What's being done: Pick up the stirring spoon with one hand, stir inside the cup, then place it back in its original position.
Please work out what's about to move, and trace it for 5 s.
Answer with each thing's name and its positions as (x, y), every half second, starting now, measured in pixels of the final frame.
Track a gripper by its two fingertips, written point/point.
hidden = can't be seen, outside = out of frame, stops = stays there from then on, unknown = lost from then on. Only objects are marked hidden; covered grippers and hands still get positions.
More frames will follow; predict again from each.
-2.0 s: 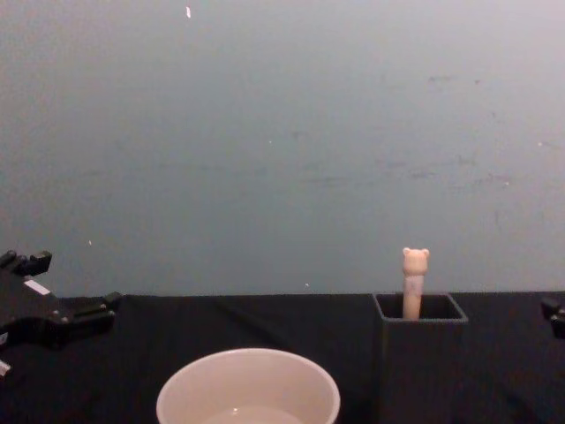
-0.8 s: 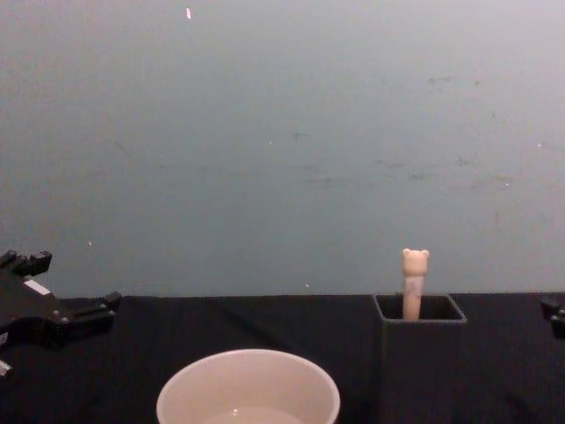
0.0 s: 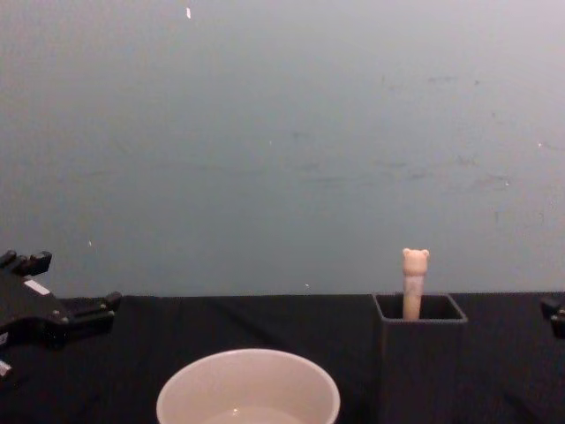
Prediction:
robot's right gripper: (552, 307)/outside (550, 305)/outside (528, 259)/outside (484, 249)/(527, 230) (448, 264)/(479, 243) (420, 284)/(444, 254) (398, 282)/(422, 252) (388, 280)/(410, 250) (383, 285)/(406, 253) (384, 283)/(405, 254) (388, 275)/(400, 259)

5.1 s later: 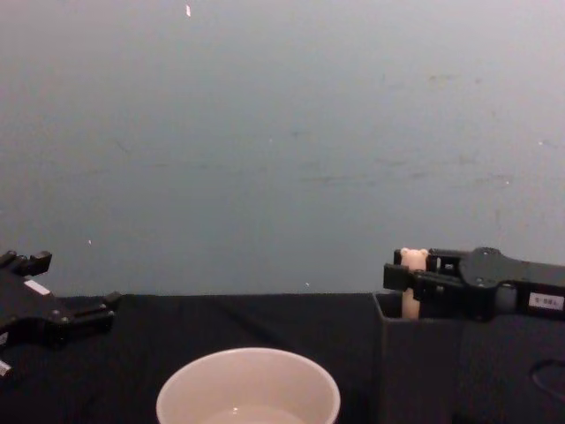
spoon with pink bear handle: (409, 342) (411, 343) (414, 320) (433, 239) (413, 198) (375, 181) (310, 217) (272, 265) (253, 322) (256, 338) (263, 346)
robot's right gripper: (390, 274)/(399, 261) (394, 271)/(399, 264) (399, 242)/(405, 234) (426, 157)/(434, 150) (430, 90)/(440, 84) (362, 91)/(373, 85) (289, 125)/(300, 119) (246, 188)/(258, 180) (229, 249)/(240, 239) (225, 272)/(237, 261) (249, 268)/(260, 257)

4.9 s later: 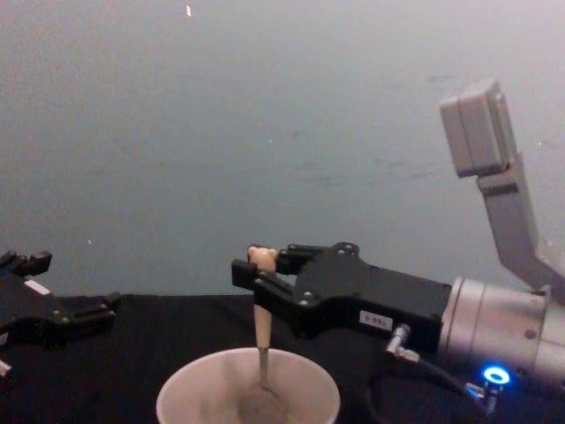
spoon with pink bear handle: (263, 344) (264, 355) (252, 368) (225, 357) (253, 338) (283, 341) (269, 343) (244, 345) (239, 348) (266, 351) (278, 358)
robot's right gripper: (243, 269)/(254, 259) (268, 270)/(279, 259) (227, 292)/(239, 279) (202, 281)/(214, 269) (233, 265)/(244, 254) (267, 264)/(278, 253) (247, 289)/(259, 277) (203, 284)/(216, 272) (221, 265)/(233, 254) (259, 266)/(270, 256) (262, 282)/(274, 270)

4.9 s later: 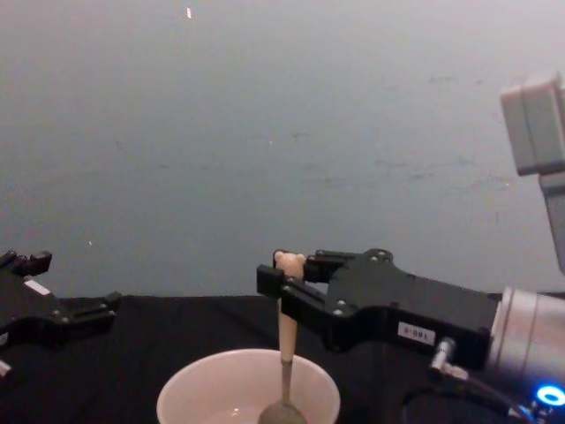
spoon with pink bear handle: (287, 354) (241, 372) (216, 350) (251, 339) (285, 345) (270, 366) (231, 371) (243, 353) (267, 344) (272, 310) (292, 246)
robot's right gripper: (266, 276)/(278, 265) (218, 296)/(231, 283) (195, 274)/(208, 263) (231, 265)/(243, 255) (265, 271)/(277, 261) (251, 295)/(263, 283) (201, 293)/(214, 281) (226, 277)/(238, 267) (247, 269)/(259, 259) (252, 244)/(265, 235) (278, 162)/(292, 154)

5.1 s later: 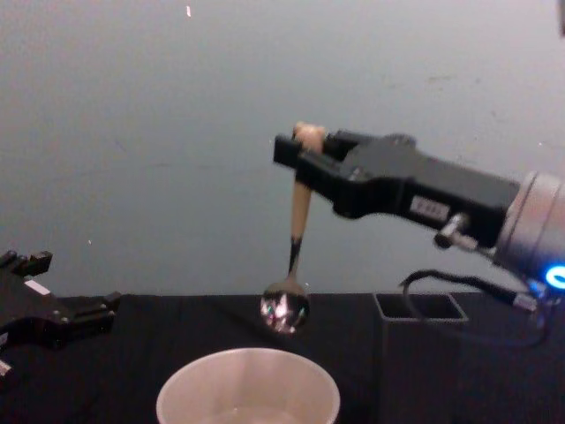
spoon with pink bear handle: (298, 230) (364, 194) (414, 197) (431, 228) (427, 273) (423, 319) (426, 336) (421, 342) (426, 343) stops
robot's right gripper: (285, 146)/(299, 139) (356, 104)/(369, 96) (421, 108)/(434, 100) (424, 148)/(437, 141) (417, 205)/(430, 199) (409, 249)/(423, 244) (413, 266)/(427, 261) (410, 266)/(428, 259) (392, 268)/(440, 252) (386, 258)/(447, 236) (450, 154)/(520, 138)

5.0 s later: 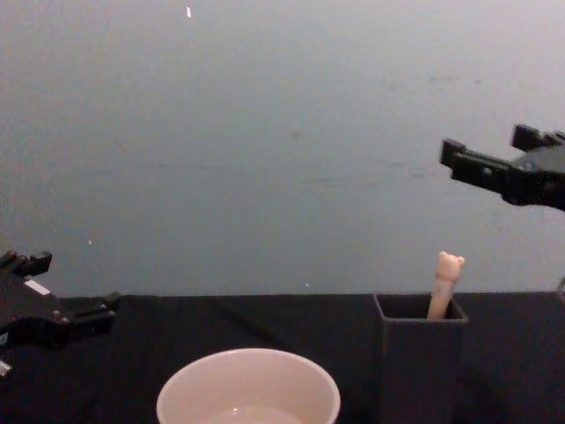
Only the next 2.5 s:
robot's right gripper: (450, 154)/(520, 138) (481, 271)/(552, 255) (466, 311)/(535, 293) (467, 306)/(536, 288) stops

